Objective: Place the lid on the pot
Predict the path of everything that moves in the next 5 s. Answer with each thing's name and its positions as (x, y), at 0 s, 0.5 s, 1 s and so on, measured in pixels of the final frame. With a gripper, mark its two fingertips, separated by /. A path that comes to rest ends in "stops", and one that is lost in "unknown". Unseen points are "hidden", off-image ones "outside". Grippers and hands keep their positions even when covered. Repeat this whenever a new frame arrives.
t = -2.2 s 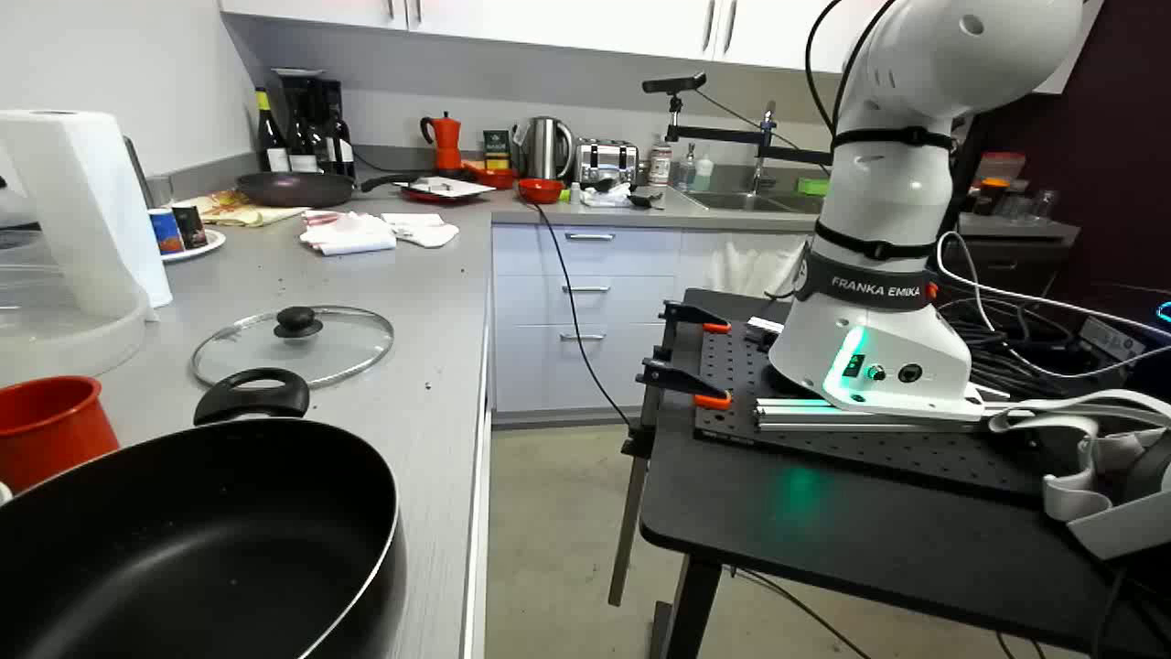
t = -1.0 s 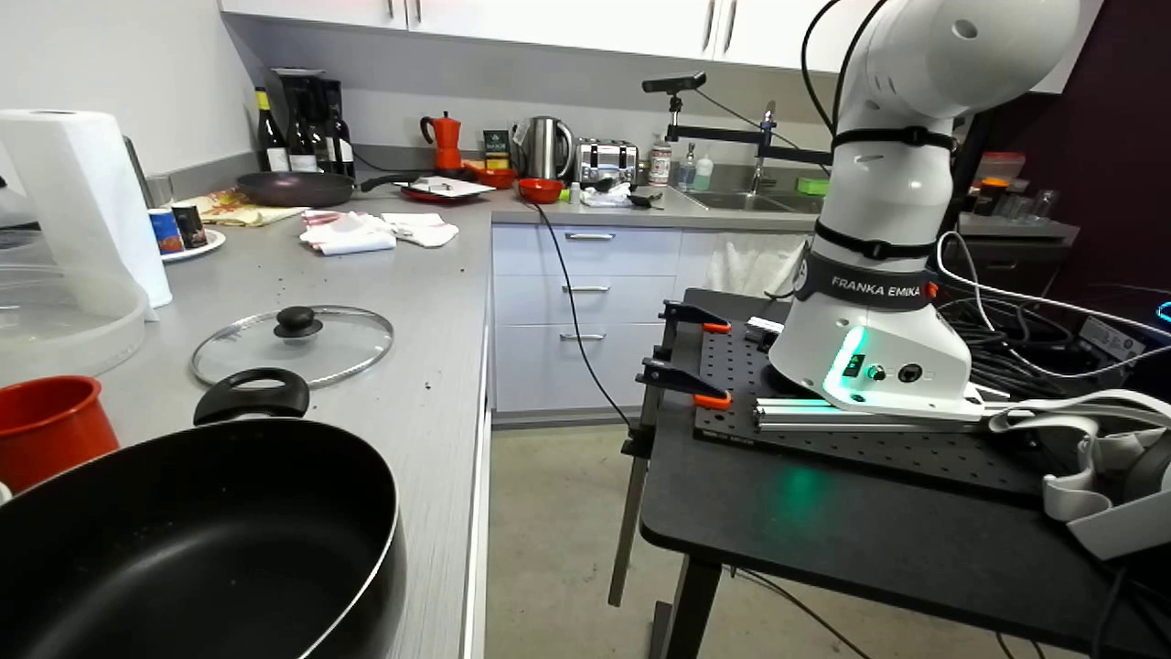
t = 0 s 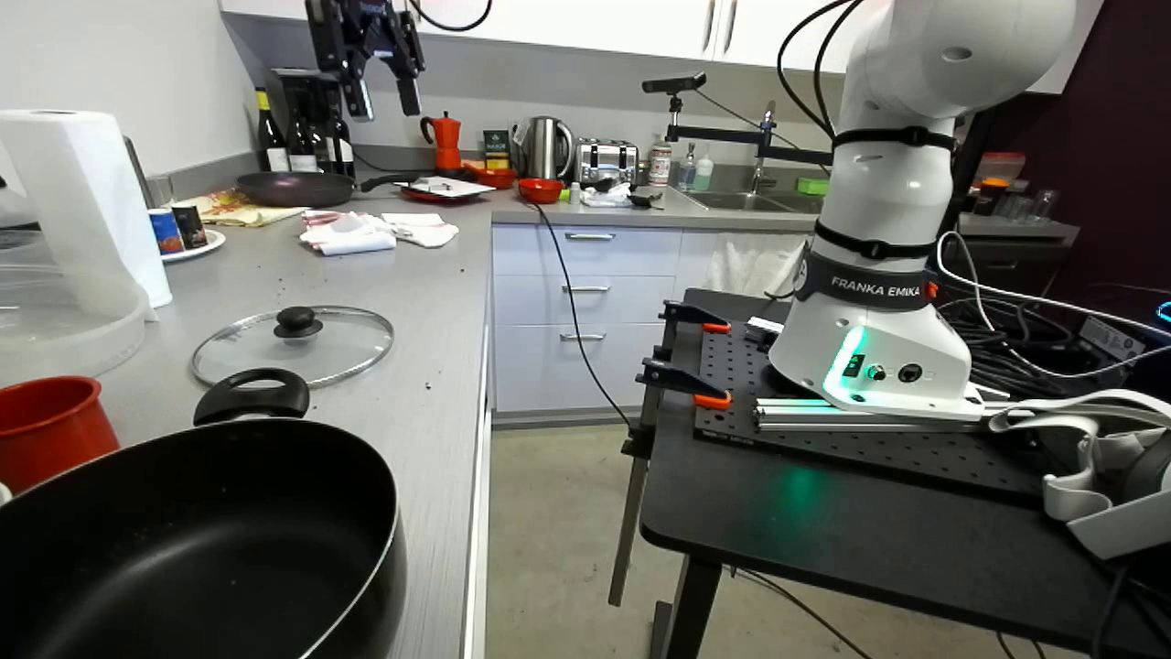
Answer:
glass lid with black knob: (293, 346) (293, 346) (293, 346) (293, 346) (293, 346) (293, 346) (293, 346) (292, 345) (283, 330) (251, 278) (228, 228)
gripper: (411, 116)/(366, 125) (378, 176)/(335, 192) (347, 216)/(306, 235) (323, 255)/(285, 276) (312, 276)/(275, 298) (318, 292)/(285, 315) (315, 303)/(282, 326) (306, 314)/(286, 327) (305, 314)/(286, 327) (276, 265)/(256, 276) (244, 184)/(221, 192)

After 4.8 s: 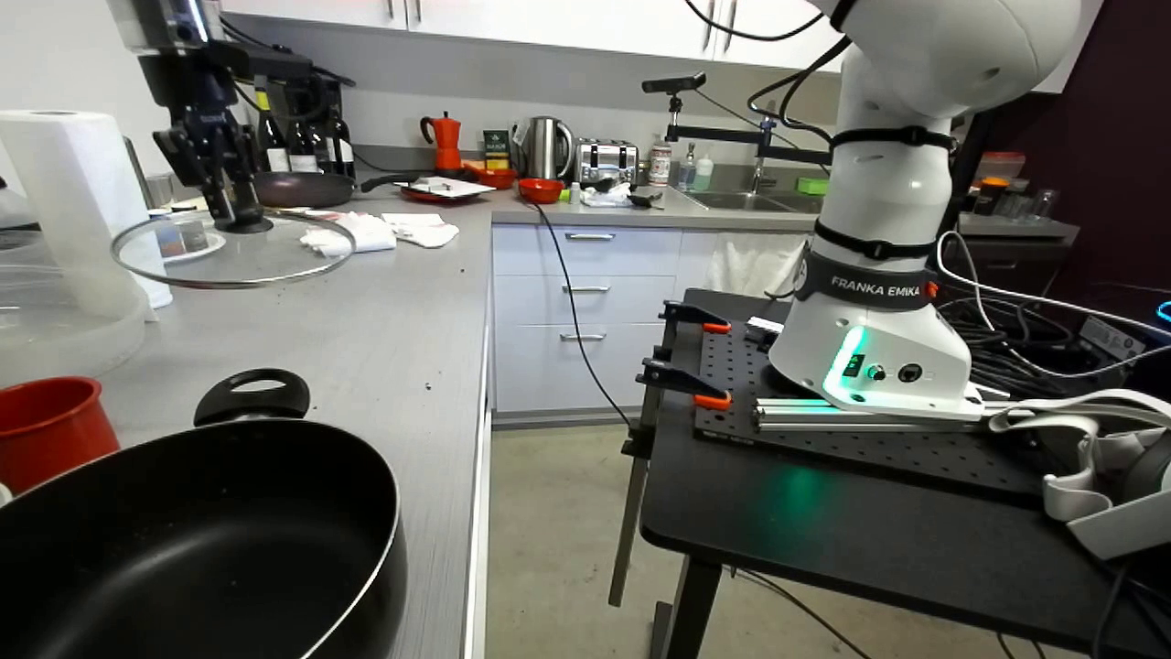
glass lid with black knob: (232, 247) (225, 203) (273, 237) (300, 322) (239, 406) (171, 474) (123, 502) (90, 523) (72, 538) (108, 519) (146, 502)
gripper: (252, 212)/(230, 221) (242, 158)/(220, 168) (290, 179)/(276, 194) (308, 253)/(299, 280) (261, 320)/(250, 358) (188, 369)/(169, 415) (122, 408)/(92, 460) (92, 446)/(55, 503) (52, 458)/(2, 518) (53, 448)/outside (145, 413)/(101, 472)

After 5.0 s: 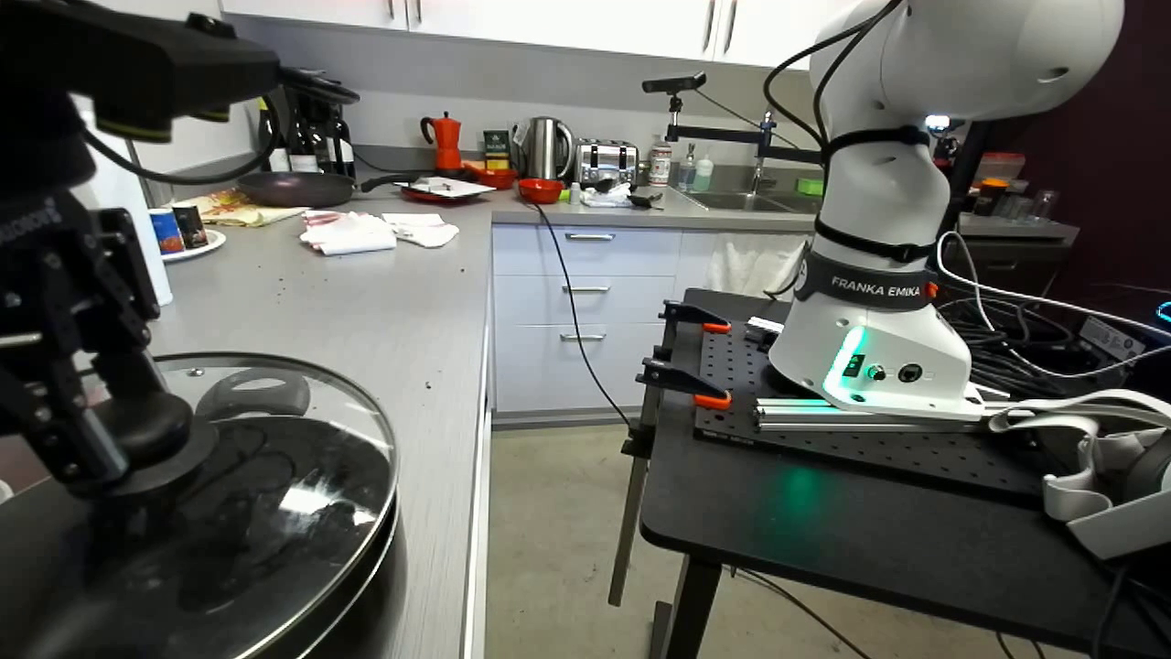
glass lid with black knob: (146, 502) (169, 511) (171, 518) (149, 519) (126, 520) (129, 524) (135, 531) (142, 536) (143, 536) (144, 538) (153, 546)
gripper: (145, 413)/(101, 472) (181, 424)/(143, 483) (188, 437)/(152, 497) (158, 458)/(116, 521) (133, 437)/(85, 496) (139, 433)/(93, 489) (147, 446)/(100, 503) (156, 454)/(109, 510) (156, 453)/(108, 507) (156, 455)/(108, 510) (161, 466)/(113, 524)

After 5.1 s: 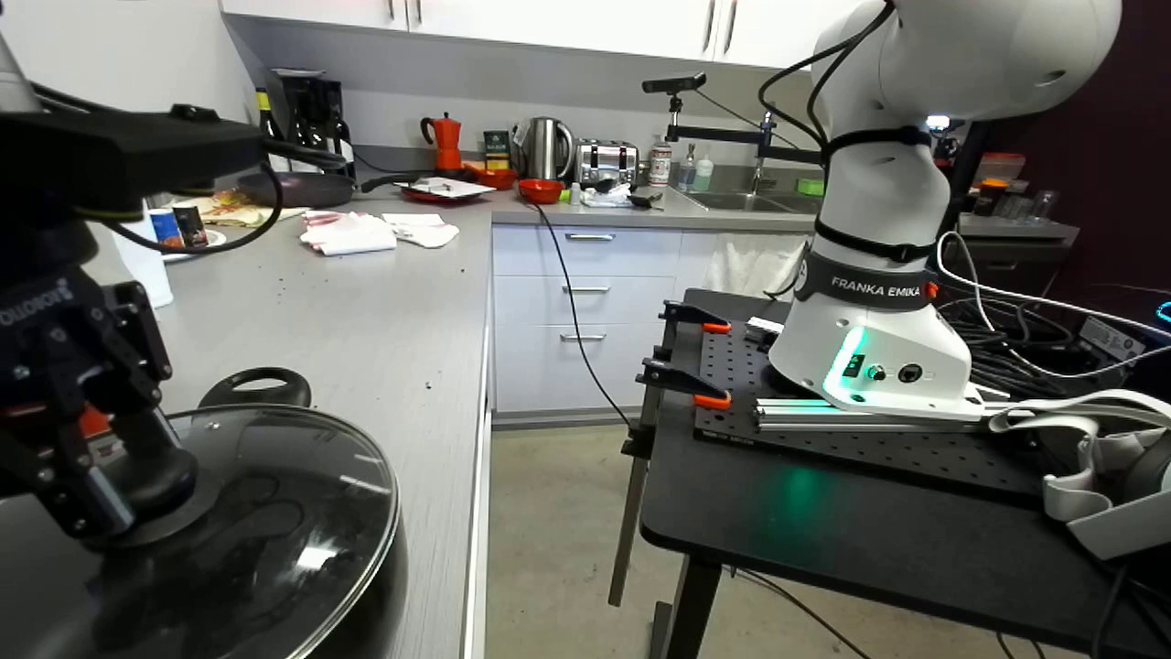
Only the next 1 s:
gripper: (162, 466)/(115, 524) (176, 465)/(132, 523) (186, 451)/(126, 529)

